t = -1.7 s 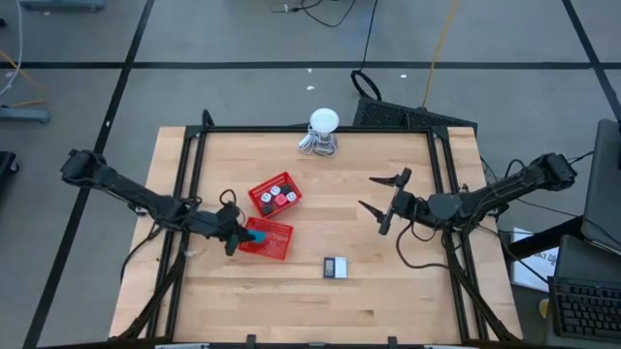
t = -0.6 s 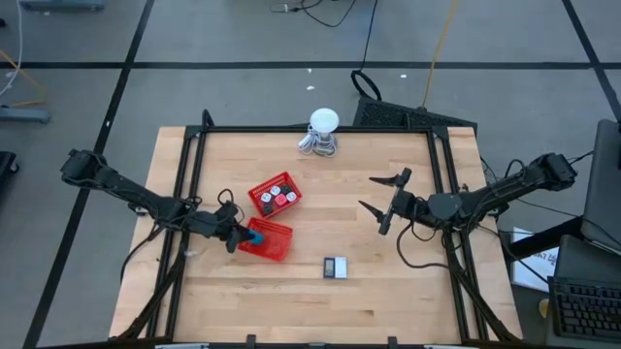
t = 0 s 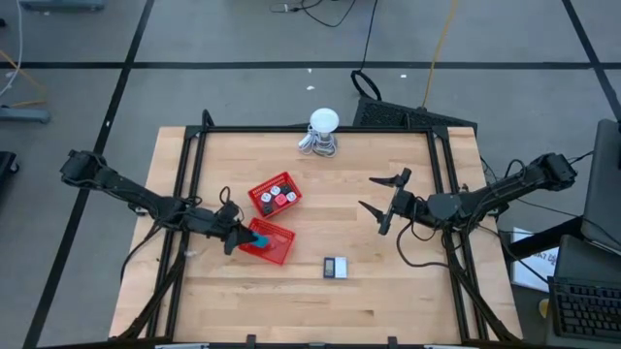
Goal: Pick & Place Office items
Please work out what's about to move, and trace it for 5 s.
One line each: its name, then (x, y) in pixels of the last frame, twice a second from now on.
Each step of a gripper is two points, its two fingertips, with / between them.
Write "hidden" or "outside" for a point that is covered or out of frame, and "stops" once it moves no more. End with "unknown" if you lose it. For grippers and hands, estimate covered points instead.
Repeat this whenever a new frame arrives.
white eraser: (341, 268) (341, 268) (341, 268) (341, 268) (341, 266) (341, 265) (340, 257) (337, 245) (334, 233) (323, 225) (311, 229)
robot's left gripper: (257, 236)/(258, 240) (260, 236)/(259, 239) (258, 233)/(259, 238) (261, 229)/(261, 235) (264, 223)/(261, 230) (264, 220)/(262, 228) (264, 218)/(262, 227) (264, 218)/(262, 227) (264, 216)/(262, 224) (268, 216)/(267, 225) (298, 223)/(300, 237)
robot's right gripper: (360, 199)/(369, 178) (360, 199)/(369, 179) (360, 199)/(369, 178) (358, 226)/(359, 204) (344, 264)/(343, 243) (339, 279)/(338, 259) (342, 271)/(342, 253) (340, 265)/(342, 247) (333, 245)/(337, 225) (317, 234)/(322, 215) (308, 237)/(312, 218)

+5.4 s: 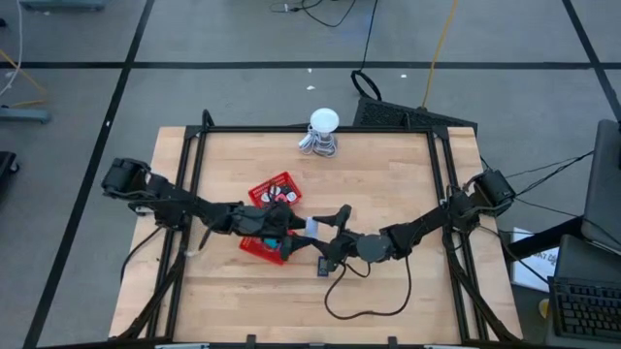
white eraser: (311, 228) (310, 225) (295, 229) (265, 237) (262, 236) (262, 238) (267, 243) (267, 245) (264, 249) stops
robot's left gripper: (314, 226)/(316, 240) (316, 226)/(317, 232) (298, 232)/(297, 236) (265, 239)/(264, 243) (264, 235)/(264, 240) (263, 239)/(263, 243) (267, 243)/(266, 247) (267, 245)/(267, 250) (268, 244)/(267, 250) (272, 243)/(271, 249) (275, 221)/(278, 232)
robot's right gripper: (308, 237)/(312, 218) (308, 238)/(313, 218) (315, 236)/(322, 214) (322, 232)/(329, 212) (322, 232)/(329, 211) (322, 232)/(329, 211) (322, 232)/(328, 211) (322, 232)/(329, 212) (322, 232)/(329, 212) (319, 247)/(323, 227) (317, 271)/(320, 251)

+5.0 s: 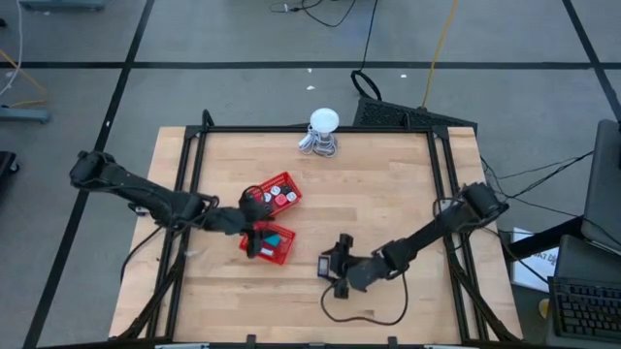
dark blue eraser: (323, 267) (322, 265) (322, 252) (322, 246) (321, 245) (320, 239) (319, 229) (318, 219) (312, 213) stops
robot's left gripper: (275, 220)/(278, 232) (278, 214)/(282, 234) (278, 215)/(281, 234) (278, 215)/(281, 234) (278, 215)/(281, 234) (278, 215)/(281, 233) (278, 215)/(281, 233) (279, 215)/(282, 233) (298, 216)/(302, 231) (305, 208)/(310, 221) (307, 212)/(308, 217)
robot's right gripper: (317, 272)/(320, 253) (319, 274)/(322, 256) (311, 256)/(316, 238) (321, 260)/(319, 243) (324, 251)/(320, 234) (320, 248)/(316, 232) (320, 245)/(317, 236) (322, 231)/(321, 222) (315, 215)/(317, 206) stops

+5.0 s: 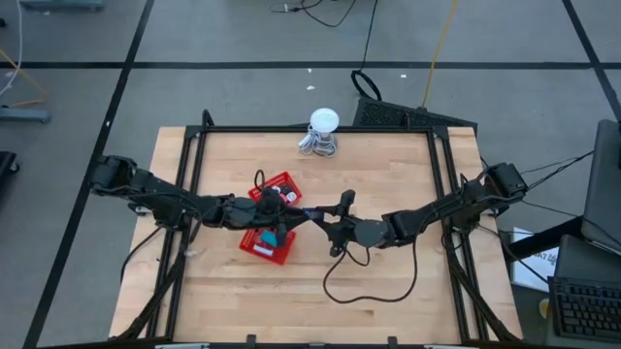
dark blue eraser: (311, 213) (305, 207) (276, 201) (268, 204) (268, 206) (268, 208) (268, 210) (268, 210) (267, 224) (269, 241) (271, 248)
robot's left gripper: (307, 212)/(309, 217) (298, 205)/(299, 208) (269, 199)/(270, 203) (262, 203)/(262, 206) (262, 203)/(262, 207) (262, 206)/(263, 210) (262, 208)/(263, 212) (262, 208)/(263, 212) (261, 220)/(261, 224) (259, 238)/(260, 241) (269, 245)/(270, 248)
robot's right gripper: (314, 219)/(316, 209) (313, 229)/(319, 208) (348, 198)/(362, 179) (368, 201)/(374, 183) (374, 200)/(380, 184) (372, 212)/(374, 193) (378, 210)/(380, 191) (383, 210)/(385, 191) stops

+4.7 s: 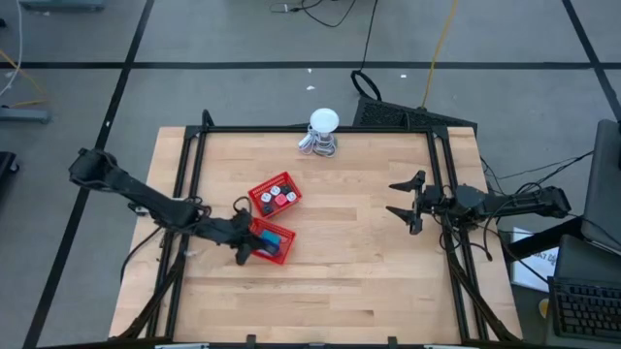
robot's left gripper: (265, 243)/(266, 246) (270, 241)/(271, 245) (267, 240)/(267, 251) (248, 215)/(235, 235) (236, 190)/(231, 211) (241, 191)/(238, 210) (244, 195)/(242, 215) stops

